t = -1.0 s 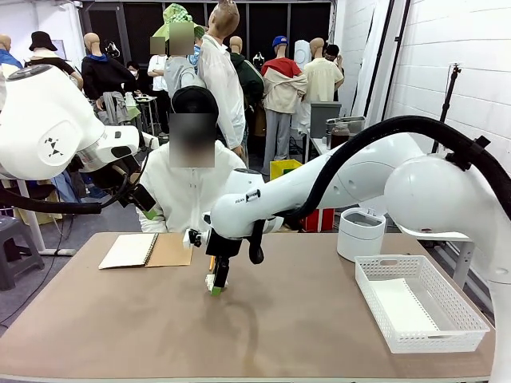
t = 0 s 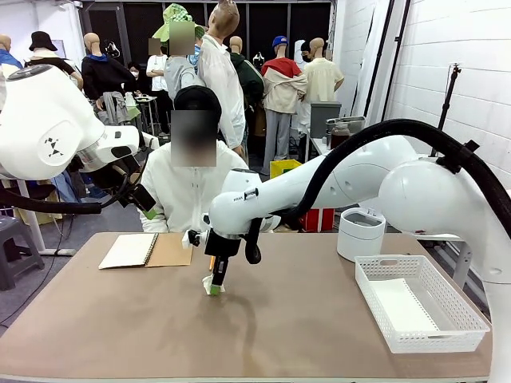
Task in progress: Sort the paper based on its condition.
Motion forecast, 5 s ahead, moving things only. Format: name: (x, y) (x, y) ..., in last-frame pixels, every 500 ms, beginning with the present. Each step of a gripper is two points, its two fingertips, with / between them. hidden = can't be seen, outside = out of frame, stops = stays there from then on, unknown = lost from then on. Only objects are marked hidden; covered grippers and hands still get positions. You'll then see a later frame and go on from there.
crumpled white paper: (213, 285) (237, 258) (277, 223) (302, 216) (309, 213) (343, 199) (354, 203) (360, 212) (363, 217) hidden hidden
robot's right gripper: (214, 287)/(213, 293) (222, 268)/(220, 273) (285, 226)/(282, 230) (306, 221)/(303, 225) (310, 219)/(307, 223) (349, 198)/(344, 203) (365, 203)/(360, 209) (366, 209)/(361, 215) (367, 213)/(363, 219) (370, 210)/(361, 222) (370, 202)/(356, 221)

